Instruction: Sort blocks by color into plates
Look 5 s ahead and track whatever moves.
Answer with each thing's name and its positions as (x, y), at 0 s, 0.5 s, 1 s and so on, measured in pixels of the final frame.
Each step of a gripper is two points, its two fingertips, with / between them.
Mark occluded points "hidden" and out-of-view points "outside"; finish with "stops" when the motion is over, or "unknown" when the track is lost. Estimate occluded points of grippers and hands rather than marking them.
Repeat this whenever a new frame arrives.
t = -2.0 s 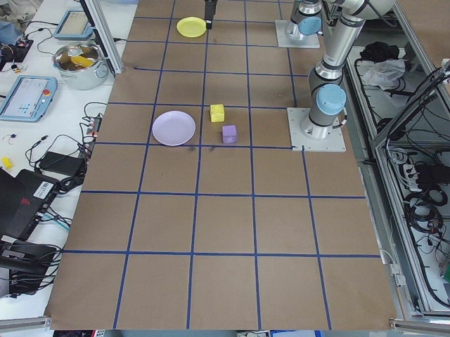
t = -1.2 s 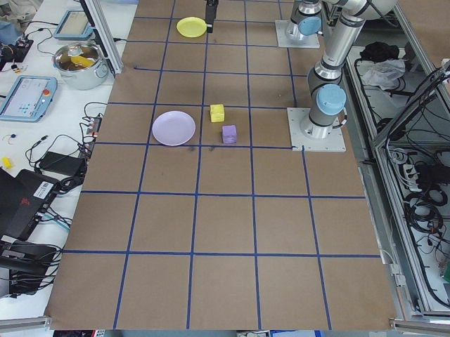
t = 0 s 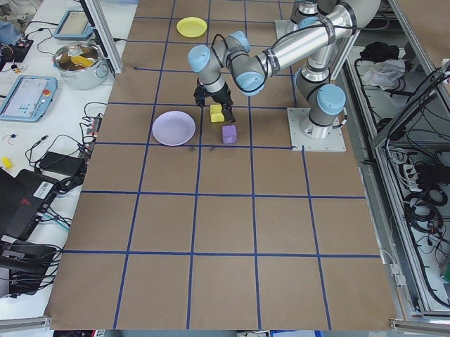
purple block: (229, 134) (229, 134) (229, 134) (229, 134) (228, 134) (228, 134) (224, 131) (209, 129) (183, 128) (171, 128) (171, 128)
left gripper: (233, 122)/(231, 116) (230, 128)/(228, 121) (228, 133)/(225, 126) (226, 137)/(224, 130) (225, 138)/(224, 130) (225, 138)/(224, 131) (222, 135)/(220, 128) (207, 134)/(206, 126) (183, 132)/(181, 125) (172, 128)/(170, 121) (172, 120)/(170, 114)

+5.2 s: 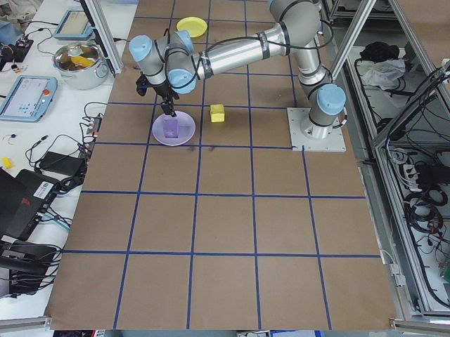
yellow block: (217, 113) (217, 113) (217, 113) (217, 113) (217, 113) (217, 113) (218, 108) (220, 90) (222, 71) (224, 62) (227, 56)
left gripper: (172, 117)/(170, 111) (192, 120)/(191, 114) (196, 118)/(195, 112) (200, 116)/(198, 110) (205, 114)/(203, 109) (212, 116)/(210, 109) (218, 113)/(216, 106) (220, 94)/(218, 87) (222, 74)/(220, 68) (225, 65)/(223, 59) (228, 59)/(226, 52)

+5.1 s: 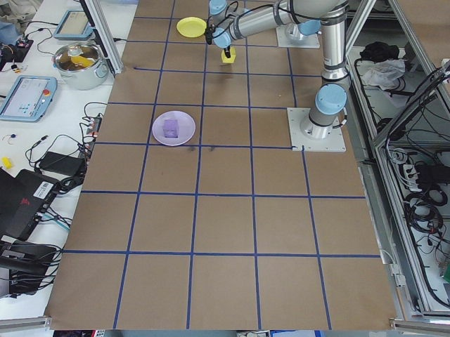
left gripper: (229, 58)/(227, 51) (226, 55)/(225, 49) (218, 51)/(219, 46) (207, 47)/(207, 42) (196, 40)/(197, 35) (189, 28)/(190, 23) (192, 34)/(193, 29) (195, 40)/(196, 35) (198, 46)/(199, 41) stops
right gripper: outside outside outside outside (218, 33)/(209, 28) (226, 52)/(215, 45) (228, 55)/(216, 48) (229, 57)/(217, 50) stops

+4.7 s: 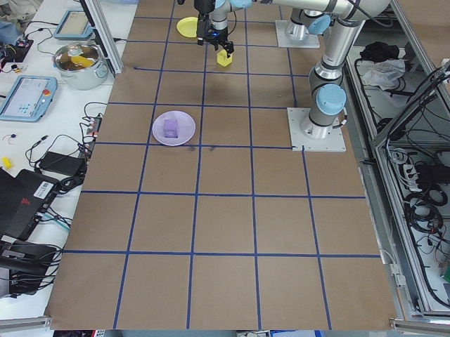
yellow block: (224, 58) (225, 58) (224, 56) (217, 46) (210, 37) (202, 28) (194, 21) (190, 21) (189, 26) stops
right gripper: (229, 58)/(217, 51) (232, 59)/(219, 51) (232, 57)/(219, 50) (222, 48)/(212, 41) (213, 38)/(205, 33) (205, 30)/(198, 25) (197, 22)/(191, 16) (194, 18)/(189, 11) (195, 17)/(189, 9) outside outside

